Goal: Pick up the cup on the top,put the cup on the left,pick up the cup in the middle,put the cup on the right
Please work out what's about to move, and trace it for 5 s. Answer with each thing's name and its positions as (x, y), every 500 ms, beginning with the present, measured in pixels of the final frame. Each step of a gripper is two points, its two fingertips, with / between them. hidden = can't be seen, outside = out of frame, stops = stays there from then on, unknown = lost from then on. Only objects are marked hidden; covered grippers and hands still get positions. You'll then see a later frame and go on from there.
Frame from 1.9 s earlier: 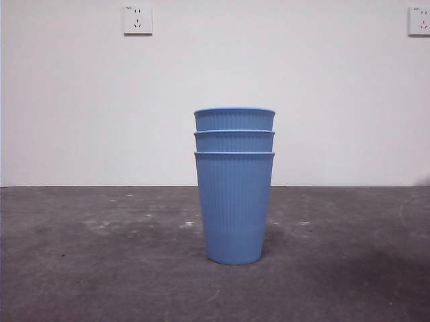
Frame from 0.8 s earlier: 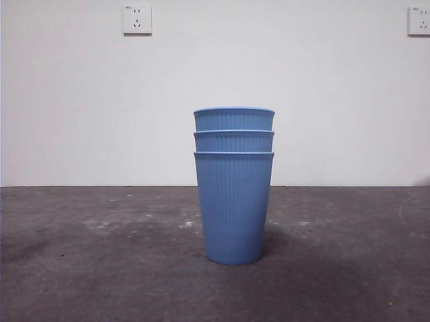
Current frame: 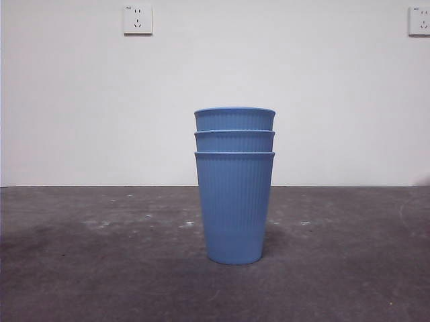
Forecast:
blue ribbed cup: (234, 164) (234, 164) (234, 164) (234, 164) (234, 164) (234, 164) (235, 163) (237, 143) (225, 74) (167, 17) (134, 122)
blue ribbed cup: (234, 186) (234, 186) (234, 186) (234, 186) (234, 186) (235, 186) (236, 186) (239, 186) (238, 186) (243, 186) (242, 186)
blue ribbed cup: (234, 207) (234, 207) (234, 207) (234, 207) (234, 207) (235, 207) (237, 208) (239, 208) stops
left gripper: outside outside (108, 10)/(161, 4) (177, 121)/(232, 102) (190, 131)/(229, 119) (198, 130)/(216, 125) (202, 126)/(212, 124) (204, 106)/(211, 105) (190, 44)/(197, 42) outside (106, 86)/(113, 84)

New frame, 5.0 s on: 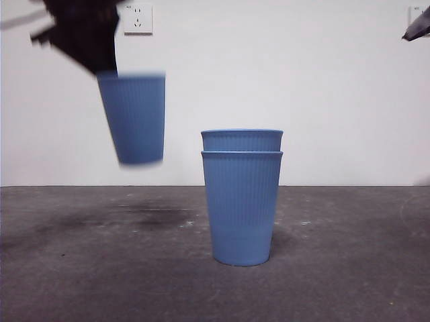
blue ribbed cup: (134, 119) (132, 193) (135, 194) stops
blue ribbed cup: (242, 186) (242, 186) (242, 186) (242, 186) (242, 186) (245, 185) (247, 160) (286, 87) (336, 114) (308, 192) (312, 193)
left gripper: (106, 82)/(113, 80) (105, 157)/(114, 155) (108, 147)/(126, 143) outside outside outside outside outside outside outside outside
right gripper: (359, 0)/(404, 38) (288, 33)/(338, 82) (264, 75)/(319, 110) (254, 116)/(301, 135) (261, 136)/(289, 144) (271, 139)/(283, 142) (276, 116)/(282, 118) outside (360, 74)/(366, 76) (330, 137)/(337, 139) (357, 52)/(372, 55)

